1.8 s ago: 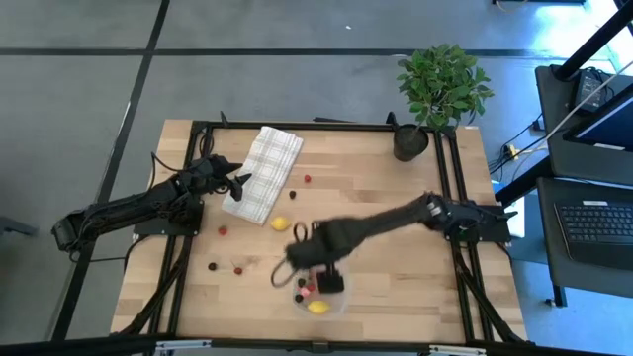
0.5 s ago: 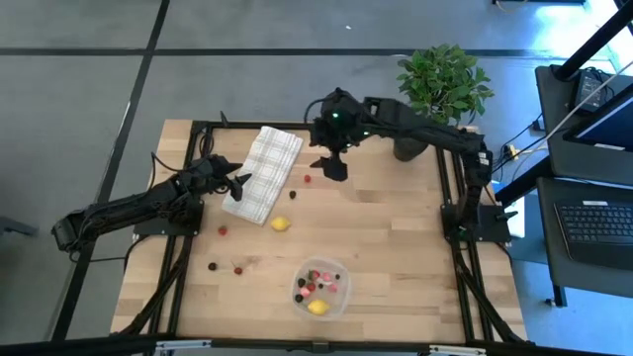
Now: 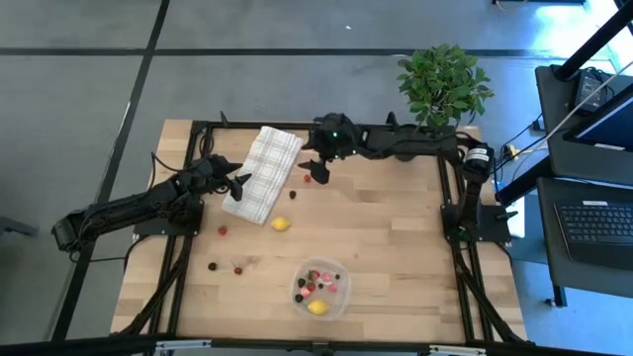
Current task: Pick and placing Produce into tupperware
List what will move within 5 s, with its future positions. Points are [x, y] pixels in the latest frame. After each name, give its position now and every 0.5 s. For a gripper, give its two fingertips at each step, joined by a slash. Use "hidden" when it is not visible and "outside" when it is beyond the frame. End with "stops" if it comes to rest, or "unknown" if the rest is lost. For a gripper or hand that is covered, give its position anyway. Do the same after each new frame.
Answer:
red raspberry: [308, 179] [308, 179] [308, 179] [308, 179] hidden hidden hidden hidden hidden [306, 186] [310, 217]
robot's right gripper: [298, 165]/[301, 148] [307, 173]/[312, 159] [306, 175]/[314, 161] [302, 179]/[310, 165] [303, 182]/[311, 170] [304, 182]/[312, 170] [306, 180]/[310, 173] [306, 179]/[310, 174] [301, 177]/[304, 171] [302, 184]/[305, 177] [308, 230]/[308, 221]

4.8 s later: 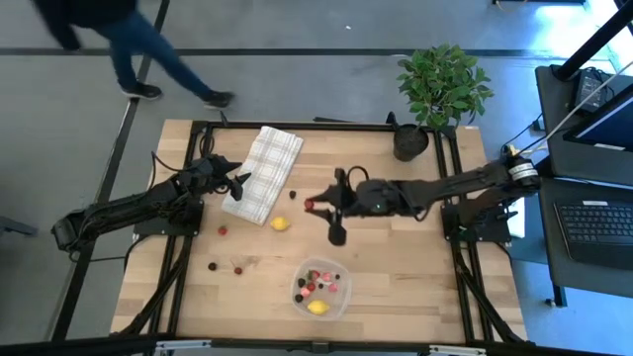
red raspberry: [309, 205] [313, 236] [318, 267] [320, 280] [320, 281] [320, 281] [320, 281] [321, 281] [321, 281] stops
robot's right gripper: [305, 208]/[306, 199] [319, 259]/[317, 250] [320, 283]/[319, 275] [322, 288]/[321, 280] [323, 288]/[322, 280] [323, 289]/[322, 280] [323, 289]/[322, 280] [324, 292]/[322, 280] [324, 293]/[322, 278] [319, 282]/[317, 267] [295, 227]/[294, 210]

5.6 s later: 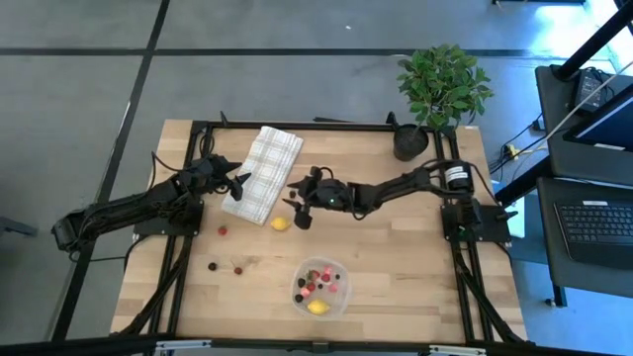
robot's right gripper: [282, 199]/[287, 186] [287, 195]/[293, 183] [287, 193]/[293, 182] [289, 197]/[295, 186] [284, 199]/[289, 189] [284, 200]/[288, 193] [285, 201]/[289, 194] [285, 204]/[289, 196] [288, 205]/[292, 197] stops

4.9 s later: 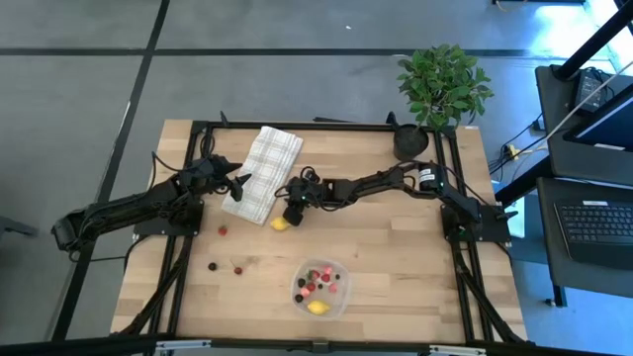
blackberry: hidden hidden hidden [296, 248] [305, 270] [312, 287] [317, 285] [318, 285] hidden [335, 307] [335, 307]
robot's right gripper: [290, 207]/[293, 200] [290, 206]/[294, 200] [298, 207]/[300, 201] [300, 250]/[302, 243] [310, 290]/[312, 282] [314, 291]/[315, 283] [315, 290]/[316, 282] [315, 290]/[316, 282] [314, 293]/[316, 280] [334, 272]/[331, 255] [369, 235]/[367, 219]

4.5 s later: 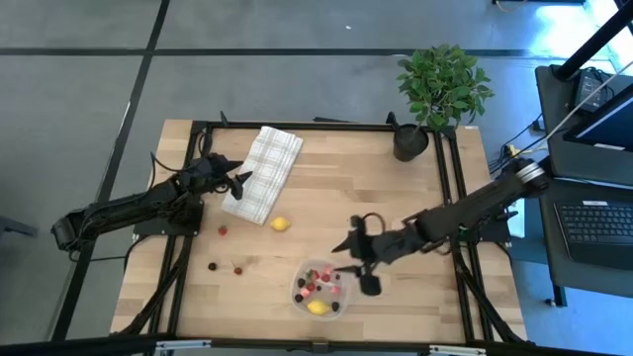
robot's left gripper: [244, 163]/[252, 172] [244, 163]/[252, 172] [245, 158]/[253, 167] [246, 156]/[254, 166] [258, 173]/[258, 188] [268, 175]/[265, 196] [290, 205]/[282, 225] [288, 208]/[285, 227] [282, 212]/[282, 230] stops
robot's right gripper: [334, 272]/[331, 255] [369, 235]/[367, 219] [384, 200]/[386, 185] [401, 194]/[404, 180] stops

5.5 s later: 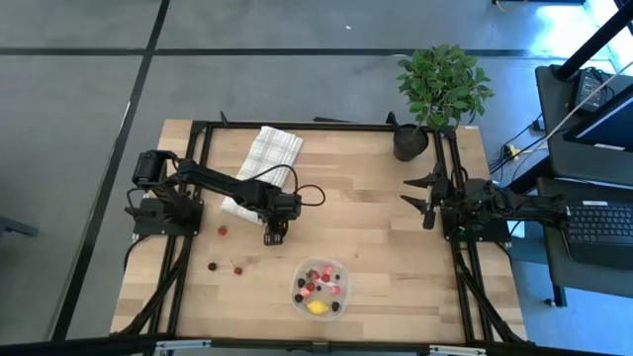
yellow lemon: hidden hidden [313, 250] [327, 278] [327, 289] [323, 293] [323, 292] [332, 295] stops
robot's left gripper: [281, 217]/[281, 229] [286, 215]/[285, 227] [322, 244]/[315, 257] [332, 271]/[324, 283] [331, 282]/[323, 293] [329, 287]/[321, 298] [329, 286]/[321, 297] [332, 279]/[322, 294] [325, 218]/[320, 237] [285, 182]/[290, 198] [257, 192]/[264, 206]

